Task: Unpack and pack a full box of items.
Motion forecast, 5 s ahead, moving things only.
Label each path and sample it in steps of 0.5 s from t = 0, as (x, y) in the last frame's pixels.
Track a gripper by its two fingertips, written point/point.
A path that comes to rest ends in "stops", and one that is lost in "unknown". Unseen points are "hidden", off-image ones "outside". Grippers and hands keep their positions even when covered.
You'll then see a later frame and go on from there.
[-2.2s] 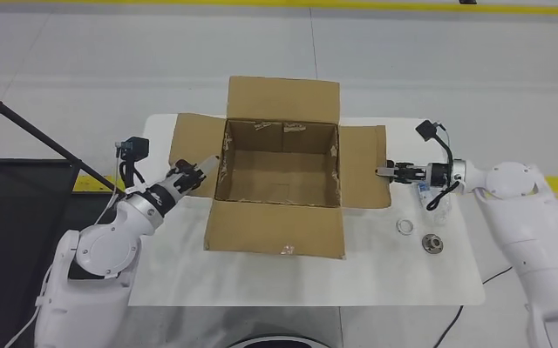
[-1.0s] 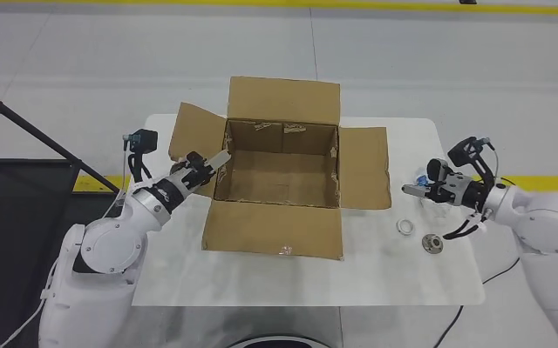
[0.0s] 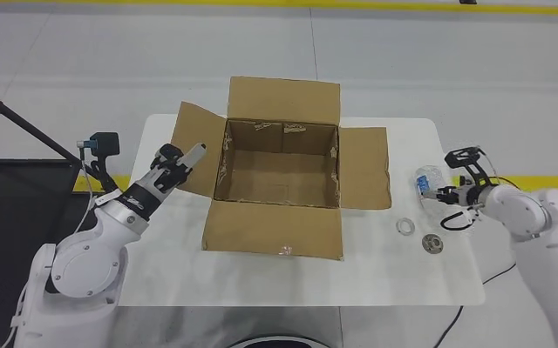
clear plastic water bottle: (433, 194) (435, 188) (436, 183) (432, 153) (396, 133) (325, 140) (291, 151) (289, 160) (287, 169) stops
robot's left gripper: (174, 151)/(203, 146) (173, 152)/(202, 147) (173, 152)/(202, 147) (169, 154)/(195, 149) (166, 158)/(191, 152) (153, 162)/(173, 154) (139, 168)/(156, 159) (141, 166)/(158, 157) (144, 165)/(162, 157) (150, 163)/(171, 156) (156, 161)/(180, 155)
robot's right gripper: (421, 193)/(464, 182) (418, 194)/(453, 186) (428, 186)/(437, 184) (426, 144)/(434, 142) (398, 131)/(404, 127) (311, 136)/(318, 131) (272, 161)/(278, 154) (276, 175)/(283, 167) (269, 183)/(289, 155) (290, 171)/(309, 137) (373, 178)/(408, 139)

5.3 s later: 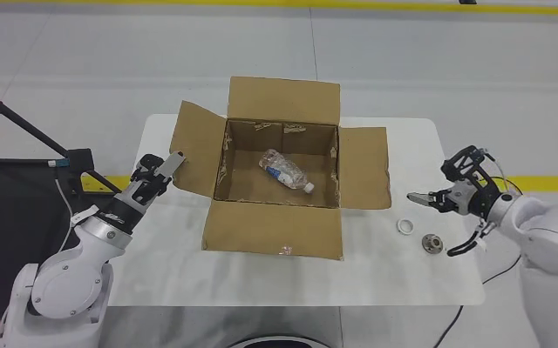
silver metal ring: (405, 226) (405, 226) (405, 226) (405, 226) (406, 221) (410, 206) (410, 152) (332, 141) hidden hidden hidden
robot's left gripper: (156, 161)/(180, 155) (156, 161)/(180, 155) (156, 161)/(180, 155) (156, 161)/(180, 155) (156, 161)/(180, 155) (156, 161)/(180, 155) (156, 161)/(179, 154) (144, 165)/(162, 157) (133, 169)/(148, 160) stops
robot's right gripper: (406, 197)/(447, 163) (406, 205)/(448, 172) (404, 226)/(441, 194) (404, 225)/(420, 209) (403, 224)/(415, 212) (408, 207)/(409, 207) (423, 142)/(425, 141) (338, 125)/(339, 124) (270, 157)/(271, 156) (261, 173)/(261, 172) (259, 179)/(265, 169)

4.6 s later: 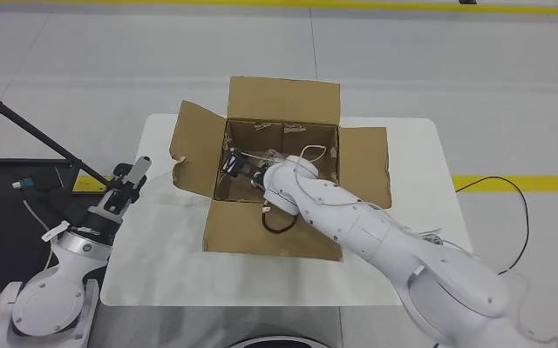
robot's left gripper: (131, 169)/(145, 159) (130, 168)/(144, 159) (134, 166)/(149, 158) (138, 165)/(155, 156) (148, 162)/(165, 152) stops
robot's right gripper: (261, 174)/(261, 173) (258, 178)/(265, 167) (251, 169)/(263, 147) (292, 168)/(322, 127) (381, 174)/(426, 143) (411, 220)/(457, 193) (420, 236)/(452, 215) (424, 244)/(449, 227) (427, 245)/(442, 231) (426, 248)/(439, 236) (428, 245)/(434, 239)

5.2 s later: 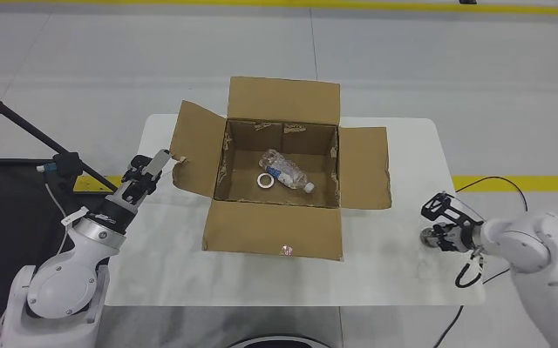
round metal flange: (431, 238) (426, 184) (364, 149) (302, 168) (278, 179) (279, 184) (280, 189) stops
robot's left gripper: (148, 162)/(166, 152) (148, 162)/(166, 152) (148, 161)/(166, 152) (142, 162)/(159, 152) (123, 163)/(135, 150) (122, 162)/(135, 149) (130, 171)/(147, 156) (168, 172)/(190, 162) (185, 170)/(211, 164) (208, 167)/(240, 163) (225, 166)/(260, 163)
robot's right gripper: (428, 239)/(434, 233) (422, 186)/(431, 179) (359, 151)/(368, 143) (283, 169)/(288, 161) (275, 188)/(278, 180) (277, 193)/(281, 185) (268, 196)/(278, 172) (257, 181)/(284, 133) (286, 181)/(323, 134) (306, 171)/(344, 139) (383, 150)/(400, 139)

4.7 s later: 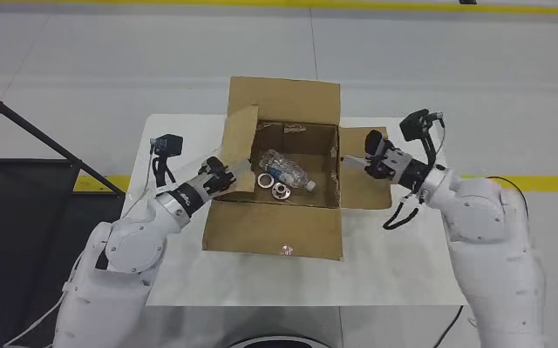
robot's left gripper: (216, 164)/(249, 161) (228, 167)/(263, 164) (231, 168)/(266, 165) (233, 169)/(267, 166) (220, 159)/(251, 152) (193, 190)/(207, 182) (208, 230)/(213, 220) (220, 231)/(218, 222) (218, 197)/(209, 187) (220, 173)/(215, 151) (222, 171)/(229, 150)
robot's right gripper: (340, 160)/(368, 136) (394, 150)/(408, 146) (377, 159)/(384, 159) (357, 159)/(356, 148) (309, 172)/(320, 152) (296, 180)/(314, 154) (295, 177)/(314, 151) (297, 168)/(317, 147) (330, 96)/(344, 112) (327, 86)/(345, 105) (338, 77)/(339, 99)

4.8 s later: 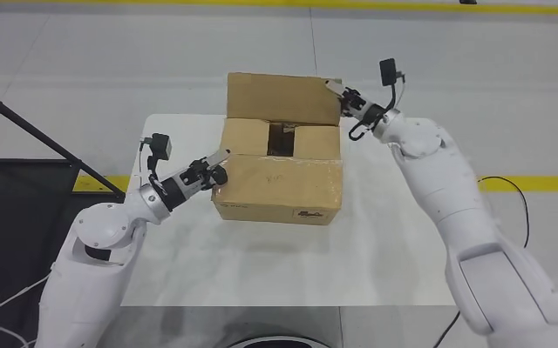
robot's left gripper: (221, 172)/(226, 150) (225, 171)/(234, 150) (229, 170)/(241, 149) (228, 166)/(240, 146) (185, 160)/(187, 135) (185, 173)/(183, 145) (192, 198)/(180, 164) (184, 169)/(163, 135) (168, 140)/(149, 107) (167, 122)/(157, 92) (189, 112)/(197, 85)
robot's right gripper: (327, 81)/(339, 102) (349, 88)/(340, 106) (331, 123)/(330, 135) (322, 141)/(323, 153) (322, 142)/(324, 159) (322, 142)/(324, 159) (322, 142)/(324, 159) (322, 142)/(324, 159) (322, 142)/(324, 159) (324, 142)/(323, 157) (340, 138)/(333, 152)

